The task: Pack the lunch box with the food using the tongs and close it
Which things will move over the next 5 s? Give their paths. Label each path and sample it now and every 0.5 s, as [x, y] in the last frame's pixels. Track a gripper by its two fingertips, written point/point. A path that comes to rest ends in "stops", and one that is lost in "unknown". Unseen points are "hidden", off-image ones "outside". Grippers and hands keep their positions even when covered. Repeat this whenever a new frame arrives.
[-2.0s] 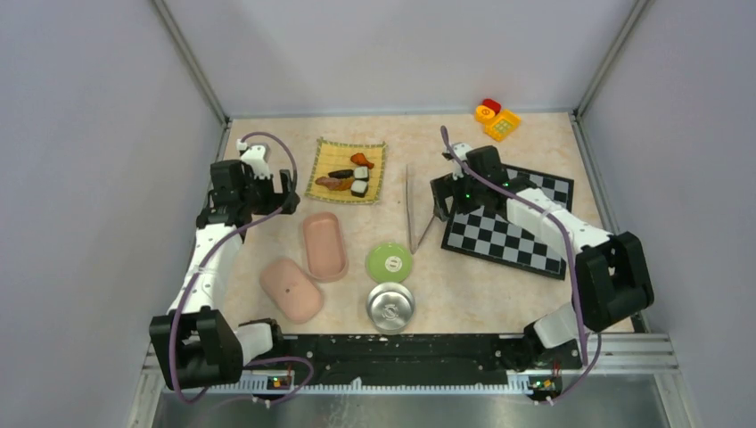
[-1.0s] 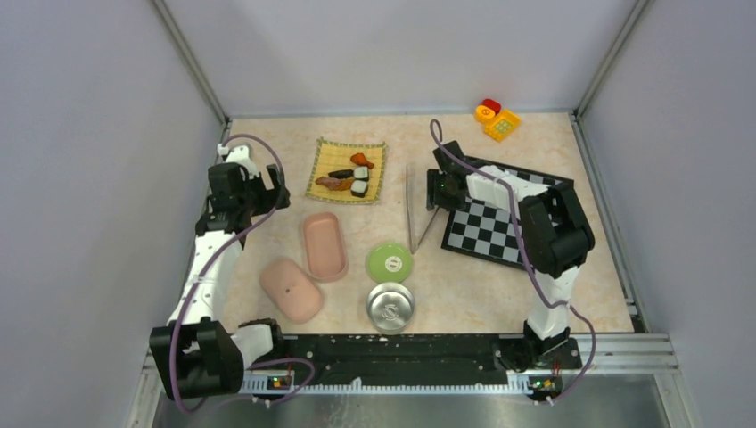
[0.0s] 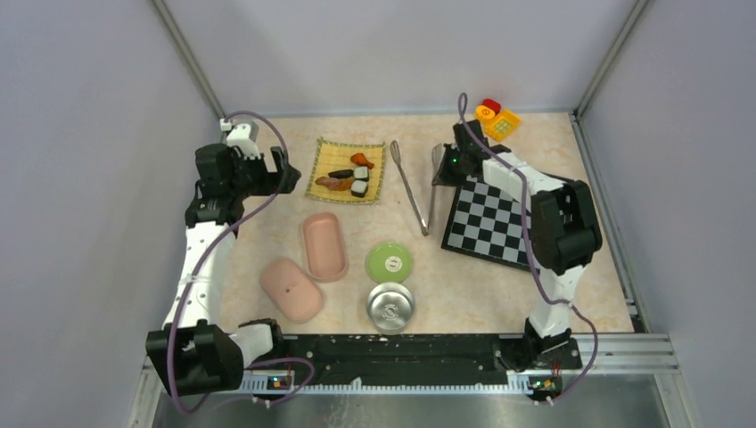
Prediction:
metal tongs: [419, 187] [407, 136] [394, 125] [386, 138] [385, 144] [386, 141] [388, 138] [388, 130] [387, 127] [386, 132] [388, 136]
robot's left gripper: [269, 173]/[299, 172] [314, 154]/[331, 163] [379, 176]/[384, 186] [391, 171]/[393, 176] [393, 172]/[394, 174] [393, 174]/[394, 176] [393, 179]/[394, 179] [395, 161]/[396, 163] [399, 155]/[397, 153] [401, 159]/[400, 157] [396, 162]/[396, 162]
robot's right gripper: [434, 182]/[434, 182] [416, 128]/[416, 128] [393, 125]/[393, 125] [382, 139]/[382, 139] [382, 137]/[383, 139] [382, 133]/[386, 137] [386, 135]/[386, 135] [390, 124]/[390, 124] [389, 123]/[389, 123] [387, 123]/[388, 125] [403, 113]/[407, 123]

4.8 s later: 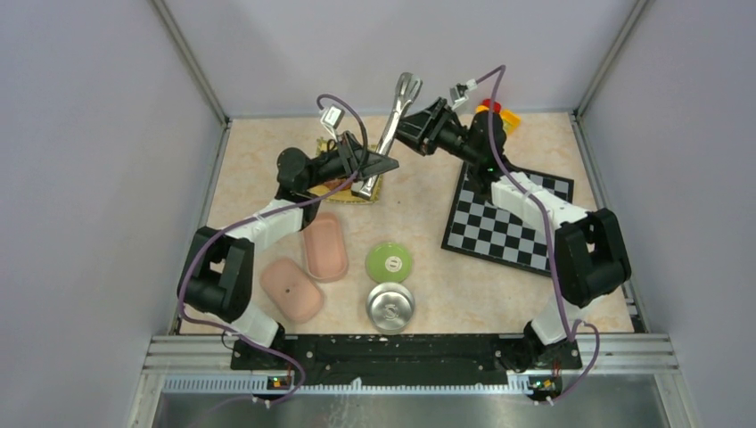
metal tongs: [387, 135] [389, 138] [350, 142] [320, 159] [310, 178] [315, 191] [322, 198] [328, 201] [331, 202] [329, 200] [313, 197]
black and white sushi roll: [359, 188] [359, 188] [359, 188] [359, 188] [359, 188] [359, 188] [359, 188] [359, 188] [357, 187] [354, 186] [345, 178]
robot's left gripper: [398, 161]/[398, 161] [394, 163]/[394, 162] [353, 149]/[359, 151] [308, 183]/[319, 187] [297, 192]/[307, 199] [302, 206]/[311, 213] [306, 218]/[315, 224] [312, 221]/[321, 228] [316, 221]/[326, 227] [317, 217]/[325, 221] [309, 211]/[317, 216]
robot's right gripper: [390, 122]/[394, 131] [420, 102]/[423, 114] [447, 115]/[461, 121] [451, 196]/[468, 191] [455, 202]/[472, 191] stops

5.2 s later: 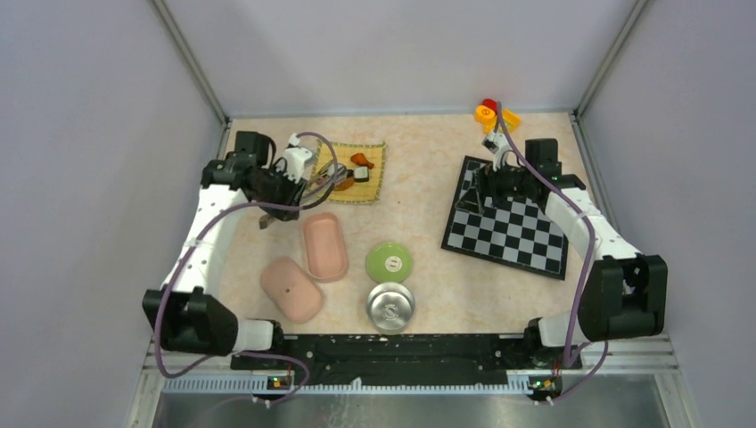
metal tongs: [304, 195] [290, 238] [288, 243] [289, 244] [292, 234] [298, 205] [310, 181] [320, 183] [329, 184] stops
black and white sushi roll: [339, 174] [326, 217] [323, 224] stops
robot's left gripper: [290, 211]/[298, 216] [271, 249]/[278, 257] [261, 247]/[267, 256] [266, 247]/[272, 256] [266, 244]/[273, 257] [272, 224]/[280, 237] [298, 192]/[307, 203] [312, 196]/[321, 205] [313, 199]/[322, 206] [313, 194]/[323, 201] [315, 191]/[326, 197]

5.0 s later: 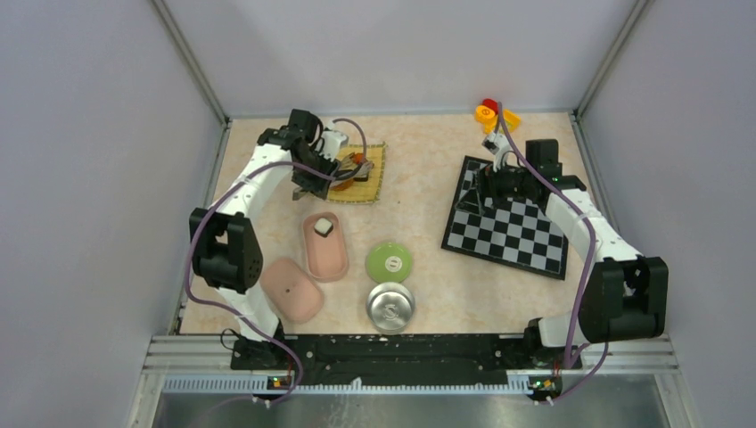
metal tongs: [332, 180] [334, 181] [335, 184] [340, 186] [341, 186] [340, 186] [324, 194] [296, 225] [286, 244] [284, 248] [286, 240]
black and white sushi roll: [361, 174] [361, 174] [361, 174] [363, 174] [365, 173] [364, 173] [353, 180] [334, 210] [324, 238] [321, 245] [322, 244]
robot's left gripper: [314, 191]/[325, 197] [317, 192]/[328, 199] [319, 197]/[330, 203] [325, 199]/[334, 204] [326, 200]/[337, 207] [325, 199]/[333, 204] [310, 194]/[318, 200] [264, 229]/[270, 239] [256, 257]/[260, 267] [256, 250]/[259, 260] [258, 246]/[263, 263]

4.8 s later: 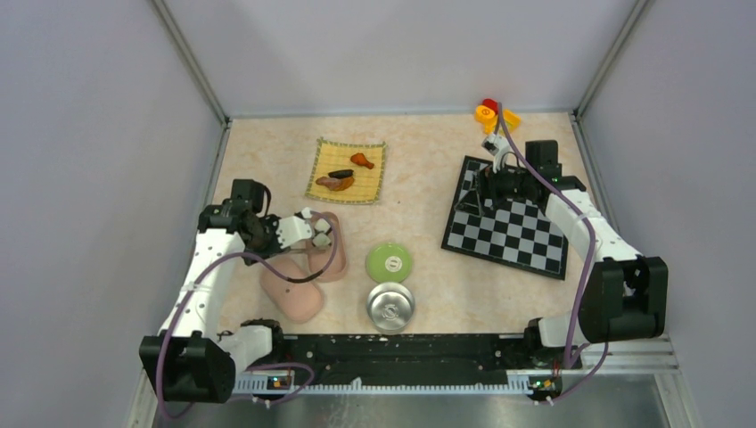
metal tongs: [285, 246] [287, 233] [292, 209] [292, 198] [292, 202] [295, 203] [297, 200] [299, 189] [318, 189] [341, 239] [347, 280]
reddish-brown toy shrimp: [330, 182] [330, 182] [330, 182] [330, 182] [330, 182] [330, 182] [329, 181] [331, 172] [358, 174] [388, 241] [392, 294]
robot's left gripper: [257, 248]/[260, 260] [259, 246]/[263, 258] [261, 212]/[267, 226] [262, 190]/[267, 203] [270, 195]/[273, 206] [272, 196]/[275, 206] [276, 198]/[277, 205] [273, 193]/[275, 198] [287, 184]/[290, 189] [317, 245]/[317, 251] [314, 277]/[314, 283]

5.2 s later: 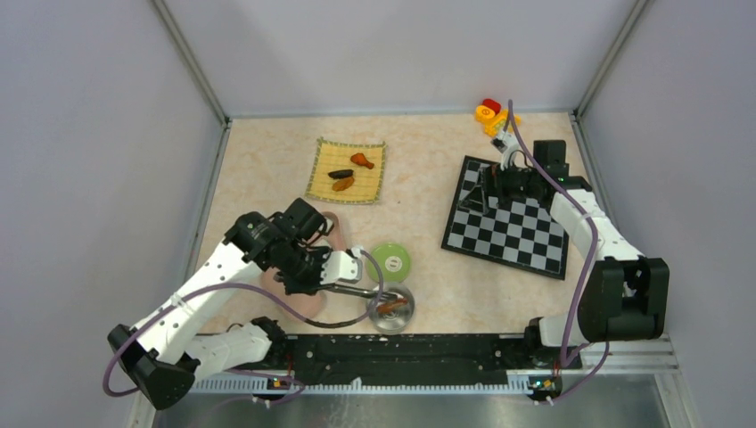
metal tongs: [347, 290] [347, 286] [337, 260] [310, 194] [308, 178] [307, 174] [308, 170] [309, 167] [318, 182] [340, 234] [348, 271]
dark oblong food piece: [340, 174] [340, 174] [340, 174] [340, 174] [340, 174] [340, 173] [340, 168] [344, 159] [361, 171] [386, 231] [395, 274]
robot's left gripper: [314, 287]/[314, 293] [313, 288]/[312, 297] [319, 262]/[319, 274] [294, 203]/[300, 214] [286, 182]/[291, 194] [283, 178]/[288, 188] [284, 175]/[288, 184] [286, 174]/[289, 180] [291, 189]/[295, 195] [312, 239]/[313, 247] [312, 276]/[311, 283]

